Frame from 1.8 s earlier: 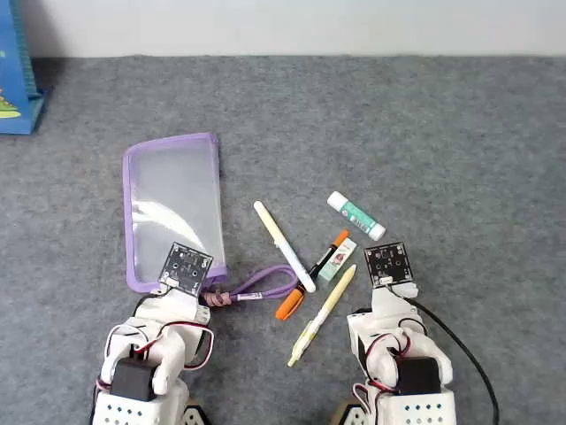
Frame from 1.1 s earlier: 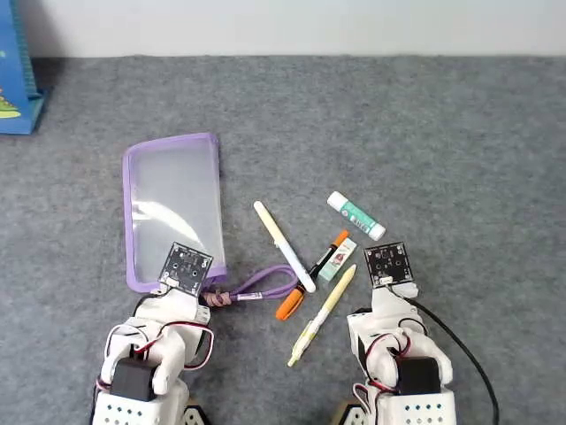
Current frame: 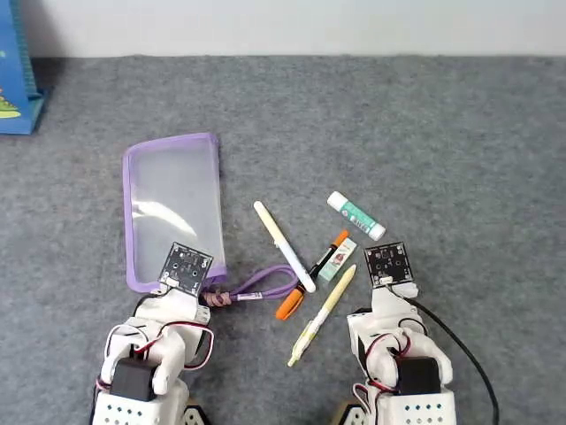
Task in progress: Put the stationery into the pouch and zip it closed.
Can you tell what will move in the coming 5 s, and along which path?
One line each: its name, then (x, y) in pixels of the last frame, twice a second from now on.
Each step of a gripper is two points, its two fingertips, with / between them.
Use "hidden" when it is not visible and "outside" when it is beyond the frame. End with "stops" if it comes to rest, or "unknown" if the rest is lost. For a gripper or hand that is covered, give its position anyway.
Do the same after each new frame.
left gripper: (177, 326)/(184, 328) (177, 326)/(184, 328) (140, 321)/(147, 321) (112, 326)/(119, 325) (101, 328)/(108, 326) stops
right gripper: (371, 321)/(378, 320) (371, 321)/(378, 320) (371, 321)/(378, 320) (371, 321)/(378, 320) (363, 322)/(369, 318) (343, 321)/(353, 310) (317, 316)/(329, 299) (287, 309)/(299, 289) (258, 301)/(270, 279) (272, 298)/(278, 285) (282, 297)/(285, 290)

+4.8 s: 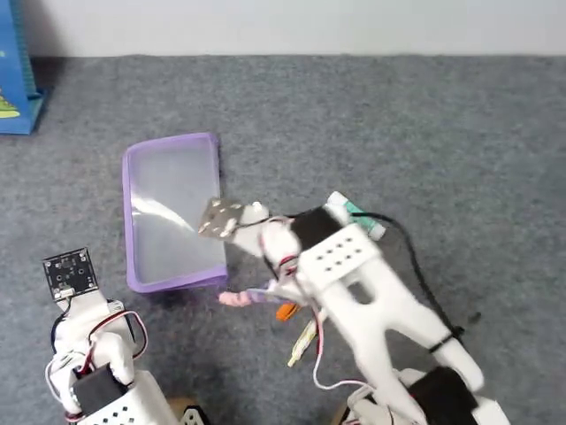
translucent purple zipper pouch: (174, 212) (175, 213) (175, 214) (175, 214) (175, 214) (175, 214) (175, 214) (176, 215) (183, 213) (214, 198) (217, 181)
left gripper: (101, 328)/(108, 326) (101, 328)/(108, 326) (101, 328)/(108, 326) (101, 328)/(108, 326) (101, 328)/(108, 326) (101, 328)/(108, 326) (101, 328)/(108, 326) (101, 328)/(108, 326) (96, 320)/(103, 317) (71, 278)/(78, 275) (59, 277)/(67, 274)
right gripper: (279, 296)/(283, 289) (285, 299)/(288, 292) (290, 302)/(294, 295) (274, 302)/(281, 288) (258, 303)/(269, 282) (249, 300)/(259, 278) (248, 294)/(254, 282) (250, 287)/(254, 280) (256, 267)/(260, 260) (273, 196)/(278, 189) (236, 152)/(241, 144)

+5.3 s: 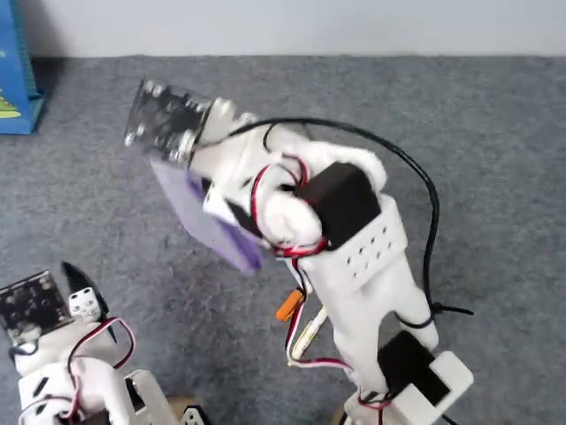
translucent purple zipper pouch: (212, 206) (209, 223) (225, 175) (245, 144) (242, 177) (243, 211) (258, 223) (256, 228) (249, 226) (244, 229) (246, 230)
left gripper: (41, 274)/(63, 261) (40, 277)/(89, 251) (40, 277)/(94, 249) (40, 277)/(94, 249) (66, 275)/(124, 256) (96, 272)/(157, 266) (123, 271)/(186, 277) (164, 265)/(231, 285) (157, 255)/(222, 264) (154, 245)/(219, 264) (158, 252)/(224, 270)
right gripper: (203, 186)/(208, 178) (194, 198)/(198, 190) (239, 121)/(244, 114) (241, 110)/(246, 103) (229, 159)/(233, 151) (227, 209)/(231, 201) (242, 246)/(246, 238) (241, 268)/(244, 260) (243, 270)/(247, 262) (239, 291)/(242, 283) (241, 285)/(244, 277)

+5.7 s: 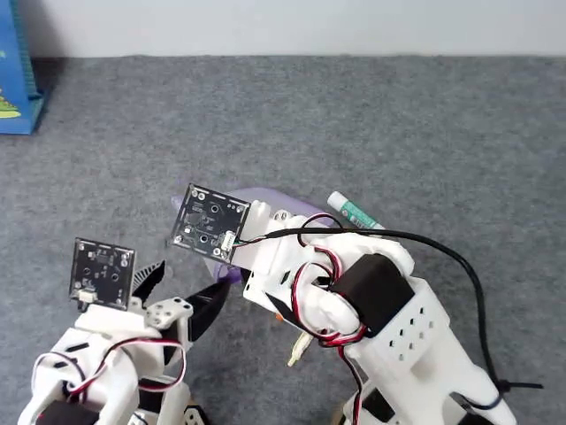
translucent purple zipper pouch: (248, 232) (244, 232) (241, 236) (235, 240) (221, 239) (211, 241) (203, 243) (190, 244) (180, 245) stops
white and cream pen: hidden hidden hidden hidden (292, 283) (292, 283) (291, 283) (288, 282) (282, 284) (265, 294) (248, 304)
left gripper: (164, 260)/(230, 280) (166, 257)/(210, 268) (167, 255)/(190, 260) (163, 254)/(170, 255) (144, 255)/(151, 255) (141, 259)/(148, 259) (142, 264)/(150, 263) (128, 265)/(136, 264) (116, 267)/(124, 265) stops
right gripper: (243, 275)/(247, 267) (244, 277)/(248, 269) (265, 280)/(269, 272) (301, 282)/(305, 274) (310, 279)/(316, 272) (306, 282)/(312, 274) (311, 276)/(320, 266) (335, 246)/(357, 226) (353, 221)/(384, 195) (348, 221)/(375, 198) (343, 221)/(367, 200)

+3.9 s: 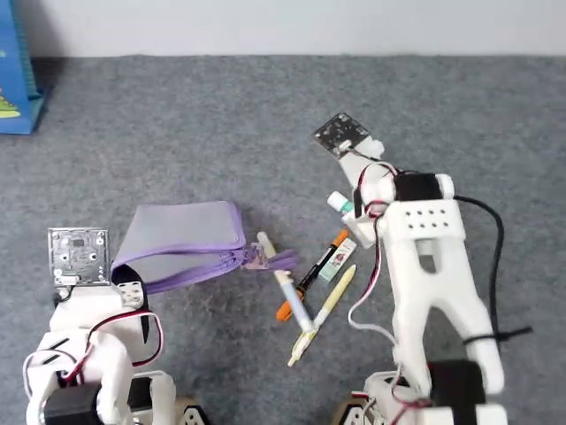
translucent purple zipper pouch: (180, 245) (180, 245) (180, 245) (180, 245) (180, 246) (178, 241) (185, 233) (191, 225) (195, 220) stops
white and cream pen: (286, 282) (269, 292) (252, 302) (241, 308) (241, 308) (241, 305) stops
green and white glue stick: (356, 215) hidden hidden (356, 228) (365, 241) (376, 252) (325, 233) (274, 213) (233, 200) (210, 196) (200, 196)
left gripper: (116, 267)/(124, 265) (116, 267)/(124, 265) (116, 267)/(124, 265) (116, 267)/(124, 265) (116, 267)/(124, 265) (109, 254)/(117, 253) (121, 246)/(129, 245) (134, 237)/(141, 236) (142, 232)/(149, 231) stops
right gripper: (354, 221)/(386, 195) (349, 221)/(377, 197) (344, 221)/(369, 200) (346, 232)/(358, 216) (353, 246)/(364, 229) (357, 249)/(370, 232) (305, 227)/(325, 211) (253, 205)/(281, 189) (213, 190)/(244, 174) (192, 188)/(222, 172) (187, 191)/(217, 175)

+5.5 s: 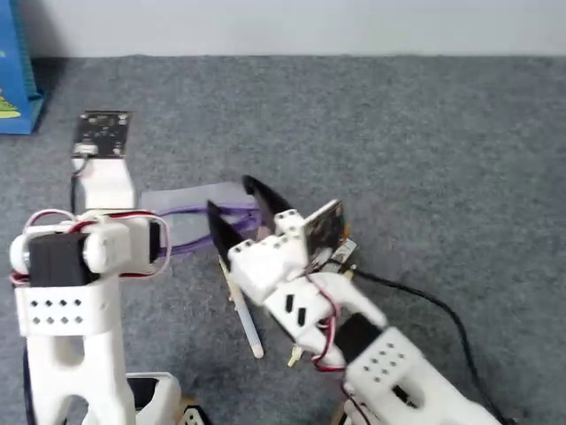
translucent purple zipper pouch: (194, 218) (170, 221) (170, 221) (170, 222) (171, 222) (171, 222) (171, 222) (171, 222) (172, 222) (180, 217) (188, 206)
mint green eraser: (337, 259) hidden hidden hidden (338, 258) (328, 249) (299, 223) (233, 222) (198, 216) (192, 193) (185, 188)
left gripper: (140, 231)/(147, 230) (108, 232)/(115, 230) (108, 232)/(115, 230) (109, 233)/(116, 232) (110, 235)/(117, 233) (110, 235)/(117, 233) (110, 235)/(117, 233) (110, 235)/(117, 233) (111, 236)/(119, 234) (125, 225)/(132, 223) (128, 220)/(135, 218)
right gripper: (209, 201)/(245, 176) (297, 250)/(338, 246) (328, 264)/(363, 268) (332, 256)/(358, 262) (332, 247)/(351, 253) (320, 229)/(340, 232) (288, 202)/(307, 199) (224, 203)/(242, 191) (191, 200)/(209, 183) (181, 184)/(199, 168) (174, 185)/(192, 169)

